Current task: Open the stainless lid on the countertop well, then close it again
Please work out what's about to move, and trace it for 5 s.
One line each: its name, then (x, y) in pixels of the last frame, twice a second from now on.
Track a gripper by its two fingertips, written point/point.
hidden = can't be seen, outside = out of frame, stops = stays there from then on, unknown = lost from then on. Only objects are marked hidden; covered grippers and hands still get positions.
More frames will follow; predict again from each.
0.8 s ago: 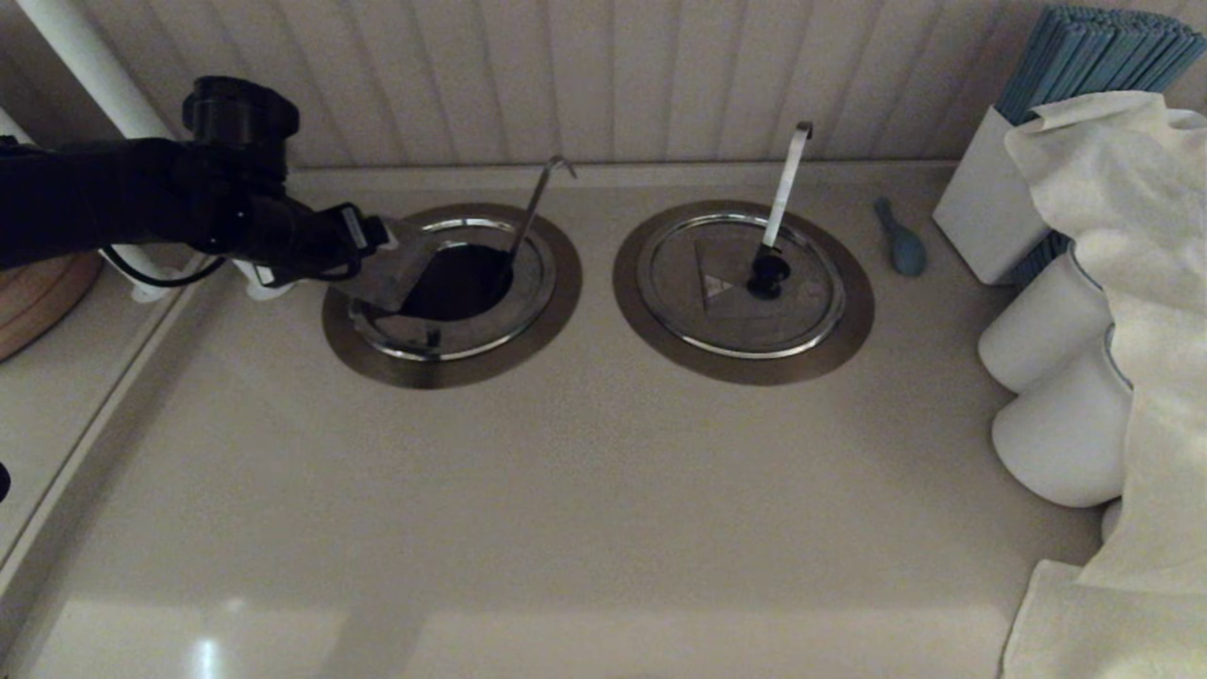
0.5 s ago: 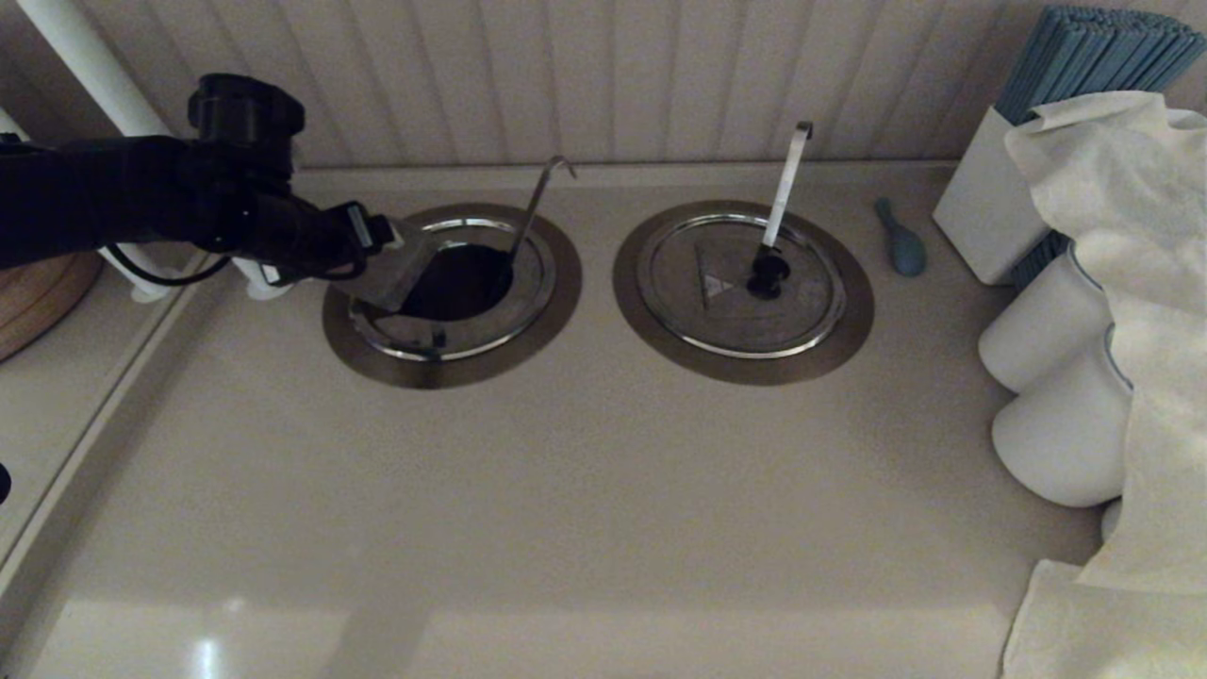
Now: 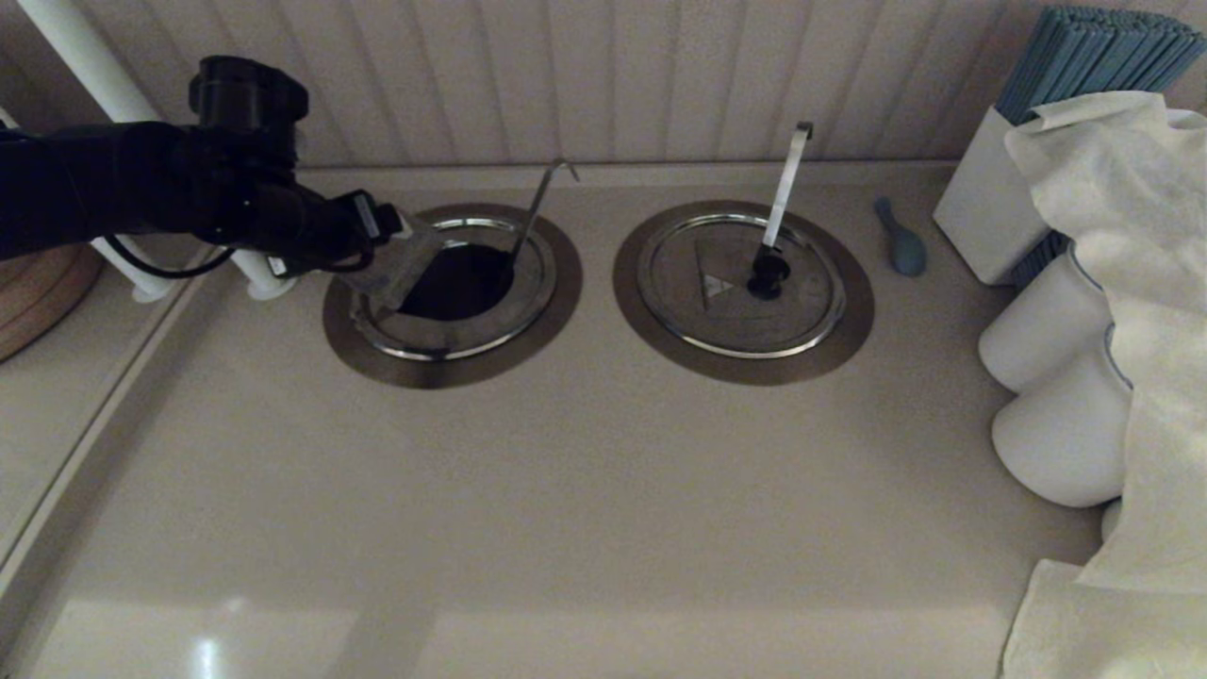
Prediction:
hinged stainless lid with black knob: (394, 264) (396, 263) (399, 262) (414, 263) (435, 270) (452, 279) (460, 285) stops
robot's left gripper: (329, 260)/(413, 230) (336, 252)/(420, 220) (349, 250)/(433, 217) (371, 251)/(457, 219) (380, 244)/(469, 211) (400, 247)/(491, 216) (391, 233)/(484, 199) (338, 210)/(430, 200) (126, 243)/(132, 244) outside outside

